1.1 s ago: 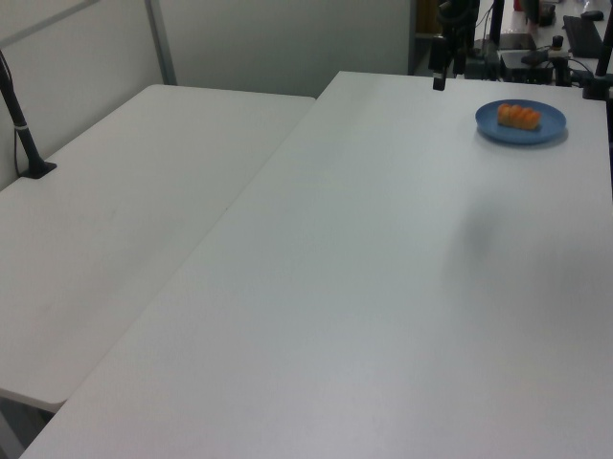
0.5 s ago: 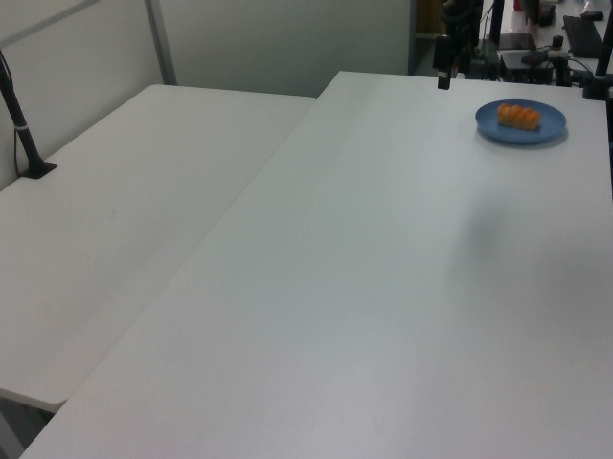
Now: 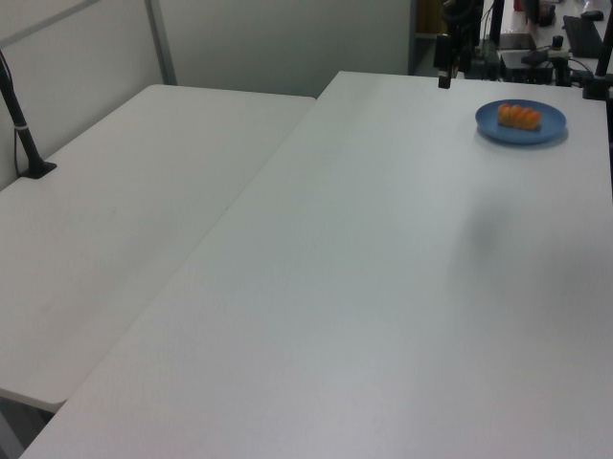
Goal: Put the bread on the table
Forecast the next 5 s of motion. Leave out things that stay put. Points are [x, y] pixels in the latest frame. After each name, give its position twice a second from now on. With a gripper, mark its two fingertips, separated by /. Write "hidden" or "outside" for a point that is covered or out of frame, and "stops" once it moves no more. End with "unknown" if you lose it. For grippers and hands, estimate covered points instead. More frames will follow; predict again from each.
orange bread loaf: [519, 118] [519, 118] [519, 118] [519, 118] [519, 118] [519, 118] [519, 118] [519, 118] [519, 117] [518, 111] [517, 102]
gripper: [463, 73]/[444, 88] [466, 68]/[447, 85] [484, 54]/[465, 70] [514, 40]/[498, 56] [524, 65]/[511, 81] [528, 82]/[516, 100] [527, 96]/[514, 115] [524, 105]/[512, 122] [520, 114]/[515, 122] [519, 117]/[518, 119] [518, 104]/[517, 106]

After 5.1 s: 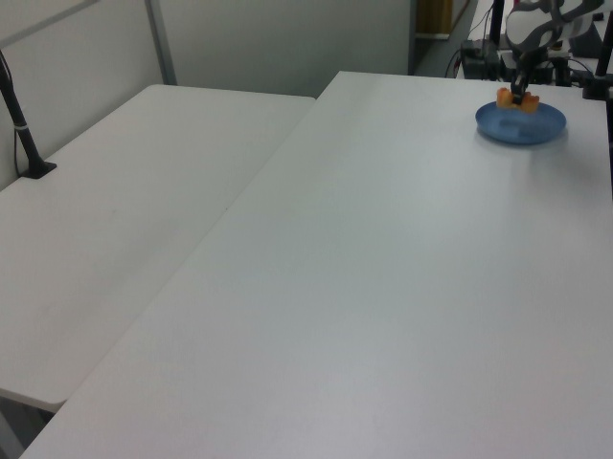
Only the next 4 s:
orange bread loaf: [517, 100] [499, 76] [463, 75] [433, 94] [413, 112] [411, 117] stops
gripper: [518, 100]/[516, 102] [499, 75]/[498, 77] [462, 71]/[460, 73] [428, 96]/[427, 99] [415, 112]/[411, 117] [417, 107]/[408, 121] [418, 99]/[403, 120] [420, 77]/[402, 93] [442, 60]/[419, 73]

